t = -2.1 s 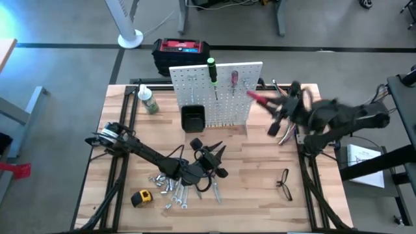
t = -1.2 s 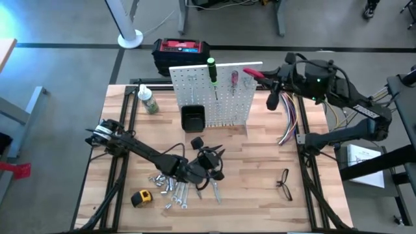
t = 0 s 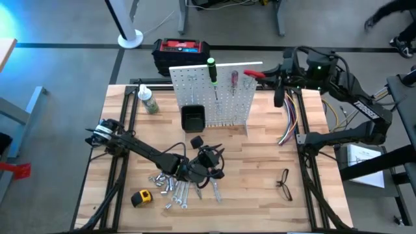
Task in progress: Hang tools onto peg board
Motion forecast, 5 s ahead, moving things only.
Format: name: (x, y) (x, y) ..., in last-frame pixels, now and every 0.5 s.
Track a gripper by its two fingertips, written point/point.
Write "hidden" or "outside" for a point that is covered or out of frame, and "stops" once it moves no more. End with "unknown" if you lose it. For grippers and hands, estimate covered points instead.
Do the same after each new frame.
red T-handle hex key: (254, 77) (249, 83) (251, 87) stops
robot's left gripper: (222, 144)/(224, 148) (222, 145)/(224, 148) (221, 145)/(223, 148) (221, 145)/(223, 148) (221, 145)/(223, 148) (220, 145)/(222, 148) (214, 139)/(216, 142) (200, 127)/(203, 130) (199, 122)/(201, 125) (202, 147)/(203, 151) (197, 154)/(199, 158)
robot's right gripper: (256, 77)/(256, 76) (252, 83)/(252, 82) (253, 89)/(254, 84) (262, 83)/(265, 75) (255, 92)/(255, 90) (259, 89)/(259, 87) (260, 94)/(260, 90) (251, 117)/(251, 113) (248, 126)/(247, 122) (247, 144)/(247, 141) (246, 146)/(246, 143)

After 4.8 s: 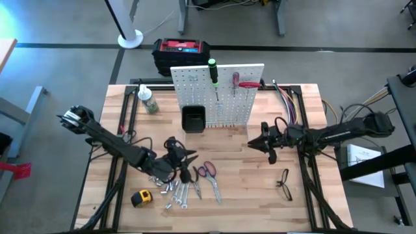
robot's left gripper: (197, 152)/(198, 156) (198, 161)/(200, 164) (197, 164)/(199, 167) (197, 163)/(198, 165) (195, 171)/(196, 174) (189, 164)/(190, 168) (191, 165)/(194, 170) (195, 163)/(198, 169) (201, 166)/(202, 171) stops
robot's right gripper: (247, 145)/(247, 143) (242, 148)/(241, 146) (225, 155)/(225, 154) (218, 163)/(219, 160) (217, 162)/(218, 158) (221, 160)/(222, 156) (221, 160)/(223, 154) (219, 163)/(220, 156) (224, 161)/(226, 154) (212, 167)/(214, 160) (210, 167)/(212, 162)

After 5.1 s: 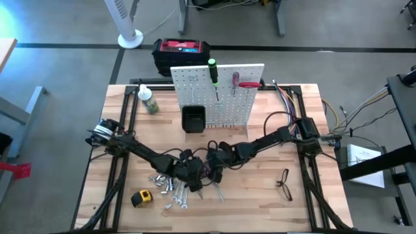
red and blue scissors: (212, 179) (221, 174) (228, 155) (236, 136) (238, 127) (234, 122) (236, 112) (239, 112) (242, 111) (244, 112) (248, 112)
robot's right gripper: (210, 167)/(212, 162) (214, 162)/(214, 162) (223, 144)/(223, 144) (245, 121)/(245, 121) (243, 119)/(243, 119) (242, 112)/(242, 112) (244, 101)/(244, 101) (244, 100)/(244, 100) (246, 102)/(248, 101) (248, 104)/(256, 100) (253, 105)/(261, 101)

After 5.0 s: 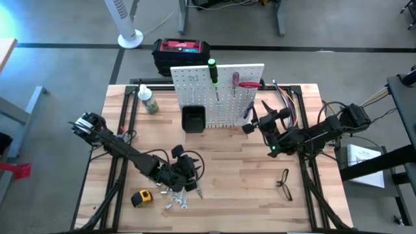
robot's left gripper: (199, 161)/(201, 166) (199, 161)/(201, 166) (199, 161)/(201, 166) (199, 161)/(201, 166) (199, 158)/(201, 163) (204, 157)/(206, 162) (205, 156)/(207, 162) (205, 156)/(207, 162) (194, 165)/(196, 170) (187, 176)/(189, 181) (183, 179)/(185, 183)
robot's right gripper: (253, 105)/(261, 101) (254, 102)/(262, 99) (246, 108)/(253, 103) (250, 109)/(257, 103) (248, 124)/(251, 118) (245, 119)/(246, 117) (237, 113)/(238, 112) (238, 108)/(239, 107) (227, 140)/(228, 136) (210, 159)/(211, 154) (200, 165)/(201, 161)

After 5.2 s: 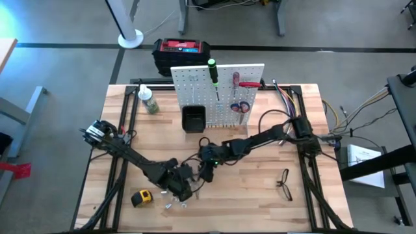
black-handled pliers: (194, 181) (194, 181) (194, 181) (194, 179) (195, 176) (200, 160) (202, 154) (202, 152) (202, 149) (202, 151) (203, 153)
silver wrench: (186, 194) (186, 194) (186, 193) (186, 192) (185, 190) (185, 186) stops
robot's left gripper: (186, 177)/(188, 181) (190, 178)/(192, 182) (191, 176)/(193, 180) (191, 172)/(193, 177) (190, 163)/(192, 167) (190, 163)/(192, 167) (198, 164)/(200, 169) (198, 162)/(201, 169) (196, 157)/(199, 165) (198, 157)/(201, 166) (197, 161)/(197, 162)
robot's right gripper: (198, 170)/(199, 166) (202, 168)/(203, 163) (207, 170)/(206, 165) (210, 176)/(207, 170) (210, 173)/(209, 172) (213, 159)/(213, 159) (213, 155)/(213, 155) (213, 152)/(212, 152) (212, 151)/(212, 151) (208, 155)/(208, 155) (208, 155)/(208, 155)

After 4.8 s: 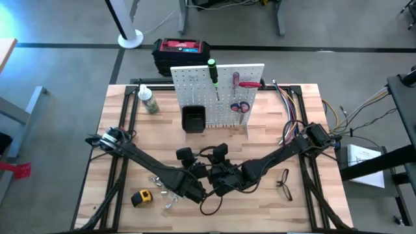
black-handled pliers: (203, 154) (203, 152) (205, 151) (207, 151) (207, 153) (207, 156) (210, 156) (212, 154) (215, 153) (222, 154) (227, 154)
robot's left gripper: (197, 158)/(198, 162) (196, 160)/(196, 160) (196, 162)/(197, 162) (197, 161)/(198, 161) (198, 160)/(200, 165) (200, 160)/(202, 169) (201, 160)/(202, 161) (202, 154)/(202, 155) (210, 159)/(210, 160) (216, 158)/(217, 159) (221, 159)/(221, 160)
robot's right gripper: (208, 155)/(208, 155) (208, 154)/(208, 154) (211, 153)/(211, 153) (215, 153)/(215, 153) (215, 153)/(215, 153) (215, 156)/(215, 156) (215, 154)/(215, 154) (228, 147)/(229, 142) (242, 156)/(241, 148) (232, 155)/(232, 147) (229, 151)/(229, 150)

